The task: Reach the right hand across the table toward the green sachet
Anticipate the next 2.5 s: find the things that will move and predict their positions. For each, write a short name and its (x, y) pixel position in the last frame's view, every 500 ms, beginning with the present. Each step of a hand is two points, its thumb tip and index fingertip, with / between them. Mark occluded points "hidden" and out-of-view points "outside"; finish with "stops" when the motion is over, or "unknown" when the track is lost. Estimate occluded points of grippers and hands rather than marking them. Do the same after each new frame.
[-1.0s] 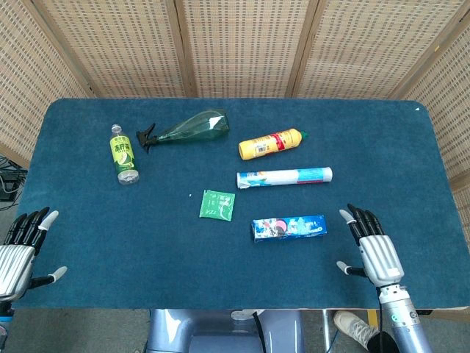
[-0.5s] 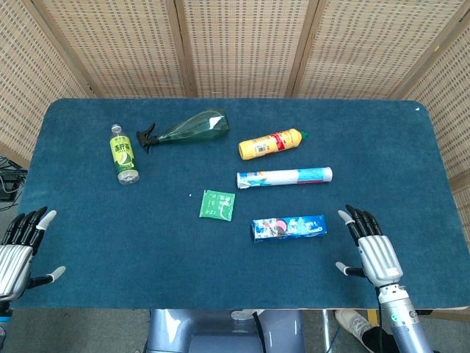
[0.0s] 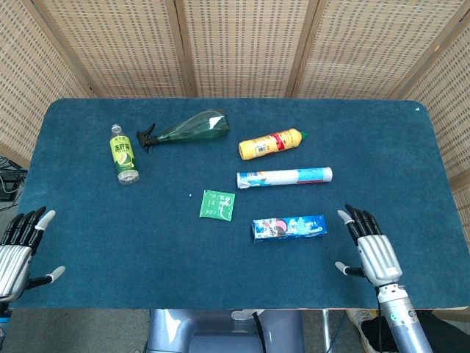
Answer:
left robot hand: (63, 268)/(54, 212) (61, 266)/(49, 210) (61, 265)/(49, 208) stops
right robot hand: (336, 263)/(339, 212) (312, 225)/(309, 174) (265, 200)/(253, 174) (234, 216)/(225, 198) (224, 223)/(217, 209) (222, 224)/(215, 210)

